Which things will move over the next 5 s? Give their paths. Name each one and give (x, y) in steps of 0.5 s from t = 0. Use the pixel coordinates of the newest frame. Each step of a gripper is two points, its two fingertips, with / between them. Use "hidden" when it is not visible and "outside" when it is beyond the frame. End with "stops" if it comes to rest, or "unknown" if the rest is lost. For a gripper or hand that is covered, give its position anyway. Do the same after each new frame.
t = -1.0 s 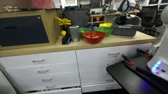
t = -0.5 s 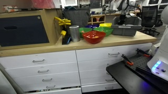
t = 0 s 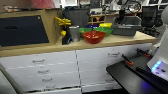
small tan object: hidden hidden hidden hidden hidden (117, 23) (117, 22) (116, 21) (113, 13) (108, 12) (102, 18)
gripper: (119, 24)/(119, 24) (119, 21)/(119, 21) (122, 22)/(120, 23) (120, 26)/(116, 27) (119, 25)/(117, 26) (118, 24)/(118, 24) (119, 22)/(118, 22) (117, 20)/(117, 20) (116, 10)/(115, 10) (110, 10)/(110, 10) (104, 17)/(104, 17)

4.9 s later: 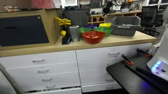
small tan object: (103, 17) (101, 22) (104, 25) stops
gray plastic bin: (126, 26) (126, 26) (126, 26) (126, 26) (126, 26) (130, 26) (133, 26) stops
gripper: (105, 16)/(104, 16) (103, 22)/(102, 22) (105, 23)/(103, 23) (108, 21)/(104, 21) (112, 22)/(108, 21) (116, 21)/(112, 19) (117, 21)/(113, 18) (114, 16)/(110, 14) (115, 5)/(111, 4) (119, 5)/(114, 5) (122, 11)/(116, 11)

